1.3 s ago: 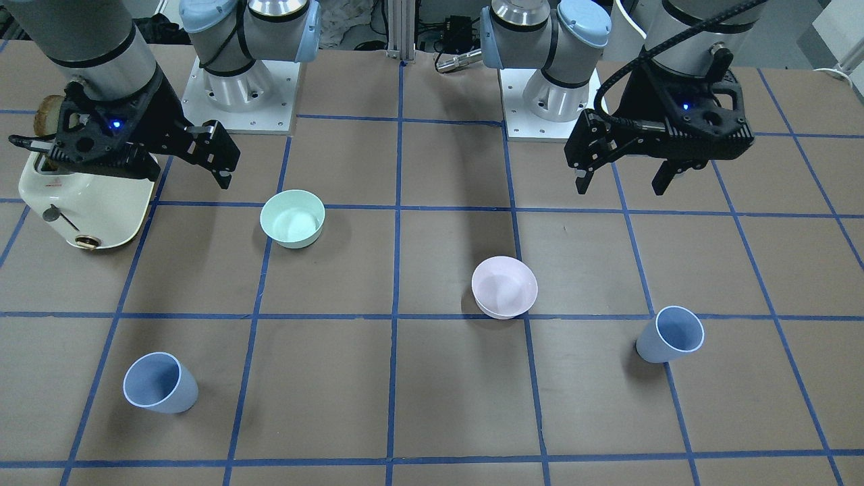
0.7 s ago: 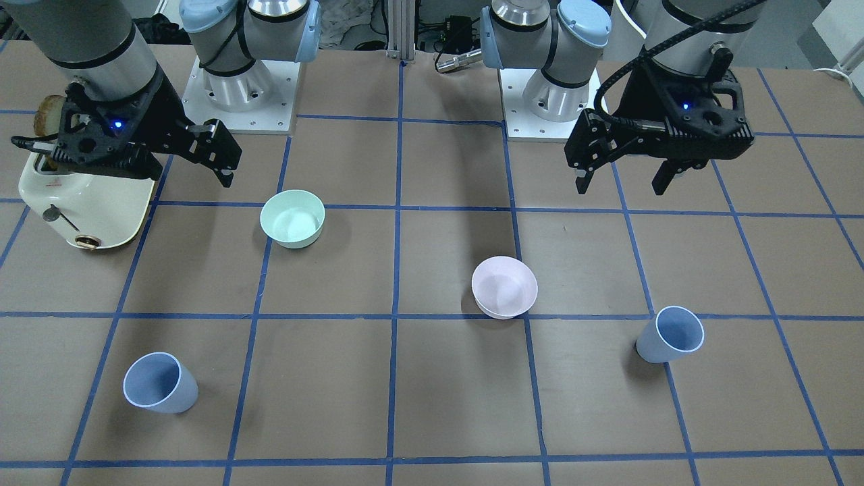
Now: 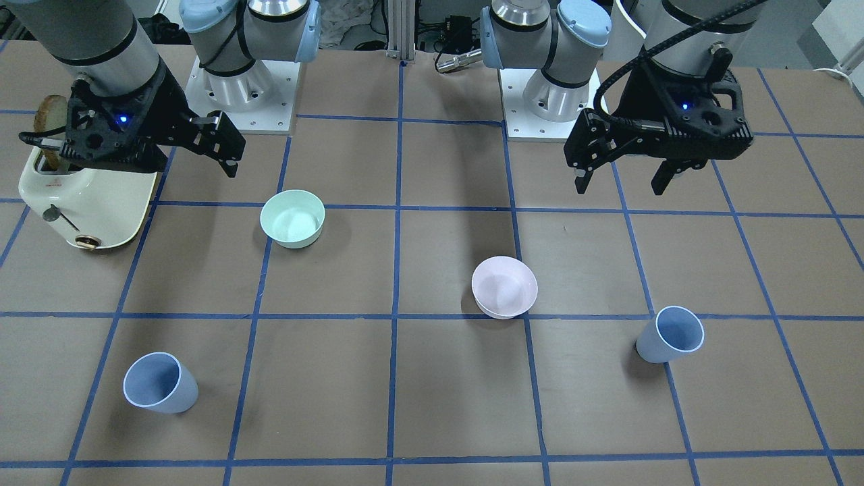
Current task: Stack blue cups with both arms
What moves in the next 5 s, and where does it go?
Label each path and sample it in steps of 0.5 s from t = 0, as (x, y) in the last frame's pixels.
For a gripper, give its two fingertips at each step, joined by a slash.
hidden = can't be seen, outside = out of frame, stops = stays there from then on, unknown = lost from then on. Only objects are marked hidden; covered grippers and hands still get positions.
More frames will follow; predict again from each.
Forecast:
blue cup: (670, 335) (670, 335) (670, 335) (670, 335) (670, 335) (651, 339) (591, 354) (531, 368) (476, 373) (431, 362) (387, 352)
robot's left gripper: (650, 192)/(580, 191) (658, 202)/(586, 200) (710, 289)/(641, 289) (703, 344)/(647, 345) (673, 341)/(623, 342) (669, 333)/(635, 334) (655, 339)/(652, 339) (595, 373)/(592, 373) (419, 357)/(416, 357) (374, 340)/(370, 340) (383, 342)/(361, 340)
robot's right gripper: (232, 174)/(168, 168) (235, 169)/(171, 164) (234, 167)/(170, 162) (213, 182)/(147, 173) (165, 252)/(100, 239) (132, 334)/(66, 322) (138, 373)/(77, 361) (153, 376)/(95, 365) (166, 379)/(116, 370) (150, 377)/(140, 375) (135, 371)/(132, 371)

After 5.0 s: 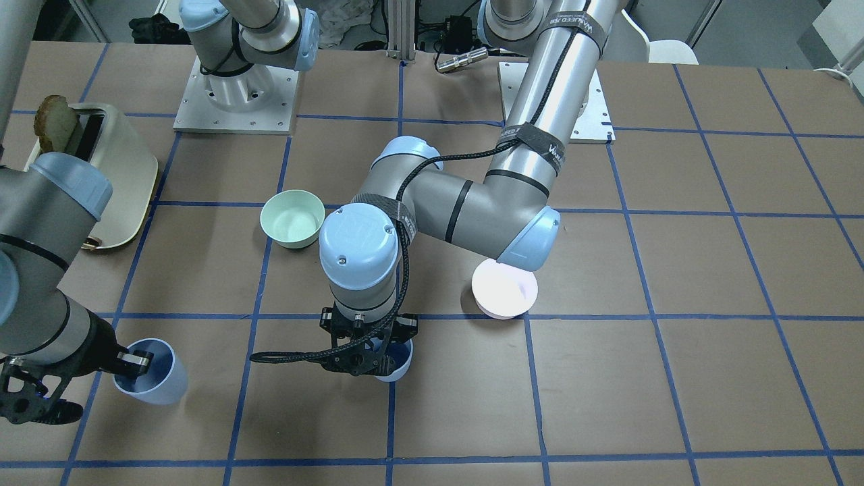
blue cup: (151, 371) (194, 340) (245, 317) (319, 319) (381, 323) (389, 329) (389, 329) (388, 332) (385, 342) stops
robot's left gripper: (383, 342)/(362, 341) (440, 295)/(378, 293) (551, 194)/(483, 191) (599, 190)/(536, 189) (623, 196)/(559, 196) stops
robot's right gripper: (136, 372)/(133, 372) (143, 336)/(140, 336) (239, 312)/(235, 311) (330, 296)/(327, 296) (365, 324)/(362, 323) (369, 326)/(366, 325) (368, 324)/(365, 323) (368, 326)/(365, 324) (384, 334)/(343, 318) (320, 327)/(258, 311) (234, 265)/(168, 258)

